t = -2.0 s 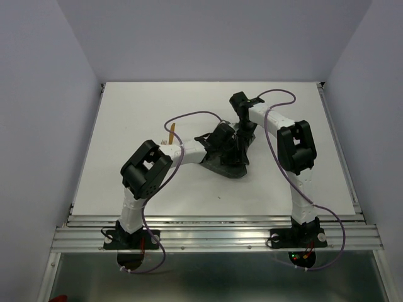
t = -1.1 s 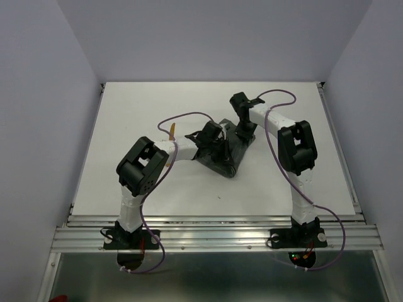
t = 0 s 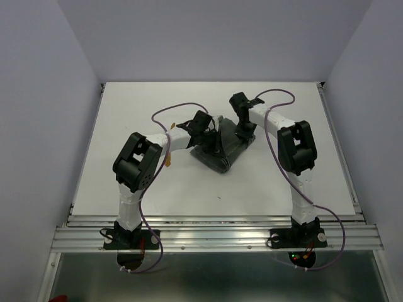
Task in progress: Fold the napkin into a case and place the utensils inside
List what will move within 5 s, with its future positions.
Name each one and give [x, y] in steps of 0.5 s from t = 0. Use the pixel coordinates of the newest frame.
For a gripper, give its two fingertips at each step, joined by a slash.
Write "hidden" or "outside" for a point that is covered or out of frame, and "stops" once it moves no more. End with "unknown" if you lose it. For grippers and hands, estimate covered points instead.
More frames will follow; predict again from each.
robot's left gripper: [224, 156]/[224, 156] [222, 159]/[222, 159] [223, 159]/[223, 159] [223, 160]/[223, 160] [223, 160]/[223, 160] [224, 160]/[224, 160] [224, 160]/[224, 160] [224, 161]/[224, 161] [223, 161]/[224, 161] [218, 155]/[222, 155] [230, 164]/[230, 164]
robot's right gripper: [244, 141]/[244, 141] [239, 139]/[245, 141] [246, 133]/[255, 138] [251, 141]/[258, 145] [252, 138]/[257, 140] [252, 136]/[252, 136] [248, 133]/[248, 133] [244, 131]/[244, 131] stops

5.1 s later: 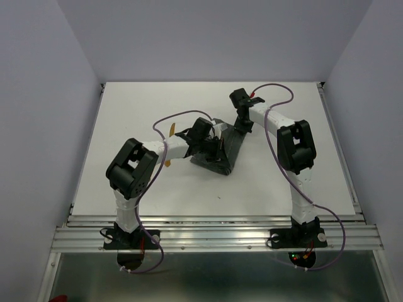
dark grey cloth napkin: [219, 147] [219, 147] [219, 147] [219, 147] [225, 152] [228, 155] [230, 157] [230, 158] stops
robot's left gripper: [230, 165]/[230, 165] [226, 169]/[226, 169] [224, 168]/[224, 168] [207, 146]/[207, 146] [214, 162]/[214, 162] [219, 160]/[219, 160] [223, 145]/[231, 143] [230, 143]/[236, 141] [230, 144]/[235, 142] [229, 143]/[236, 141] [225, 143]/[234, 141]

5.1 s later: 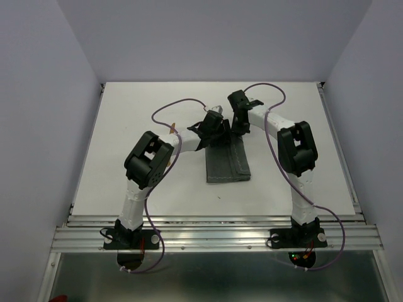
dark grey cloth napkin: [227, 157] [227, 157] [227, 157] [227, 157] [226, 155] [225, 153] [224, 151] stops
robot's left gripper: [224, 142]/[234, 140] [224, 141]/[233, 140] [227, 140]/[233, 139] [230, 139]/[230, 139] [229, 137]/[229, 137] [229, 136]/[229, 136] stops
robot's right gripper: [238, 135]/[238, 135] [238, 135]/[238, 135] [238, 135]/[238, 135] [237, 134]/[237, 134] [236, 134]/[240, 134] [247, 161]/[251, 162] [242, 168]/[247, 170] [240, 168]/[244, 169] [240, 168]/[246, 169] [239, 170]/[246, 172] [244, 170]/[244, 170]

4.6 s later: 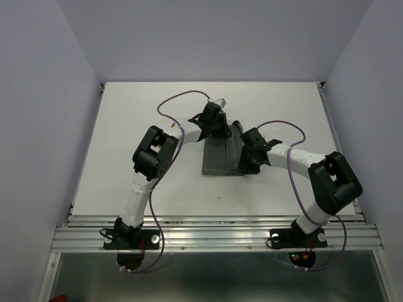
robot's left gripper: [230, 134]/[230, 134] [230, 134]/[230, 134] [232, 137]/[232, 137] [232, 136]/[232, 136] [231, 136]/[231, 136] [229, 135]/[236, 135] [223, 130]/[236, 130] [229, 111]/[244, 110] [227, 125]/[240, 124] [227, 127]/[235, 126] [225, 125]/[233, 125]
robot's right gripper: [239, 170]/[245, 172] [246, 169]/[246, 169] [254, 171]/[258, 172] [250, 162]/[255, 163] [245, 168]/[246, 168] stops

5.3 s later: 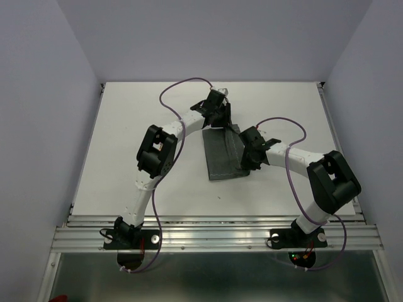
robot's right gripper: [243, 167]/[244, 167] [243, 167]/[244, 167] [244, 167]/[247, 167] [241, 166]/[244, 166] [241, 167]/[244, 168] [242, 170]/[245, 170] [243, 170]/[246, 171] [244, 168]/[247, 169] [244, 132]/[247, 133] [236, 124]/[237, 124] [235, 126]/[235, 127]

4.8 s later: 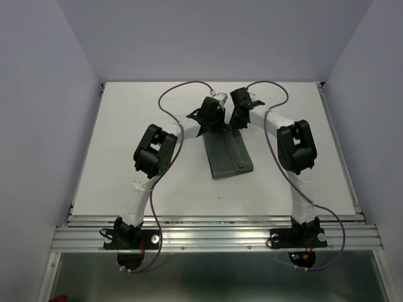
dark grey cloth napkin: [227, 150] [227, 151] [225, 162] [225, 165] [226, 166] [227, 167] [228, 167] [230, 167] [233, 168] stops
robot's left gripper: [224, 126]/[224, 126] [215, 125]/[223, 126] [200, 138]/[208, 138] [204, 142]/[212, 141] [215, 143]/[215, 143] [216, 144]/[216, 144] [227, 141]/[227, 141] [233, 140]/[233, 140] [239, 146]/[239, 146] [242, 145]/[242, 145] [244, 145]/[244, 145]
robot's right gripper: [235, 126]/[236, 126] [235, 127]/[235, 127] [242, 140]/[243, 140] [244, 144]/[246, 145] [244, 144]/[246, 145] [244, 143]/[246, 144] [245, 144]/[246, 145] [246, 144]/[247, 145] [245, 144]/[246, 145] [246, 145]/[247, 145] [249, 145]/[252, 148]

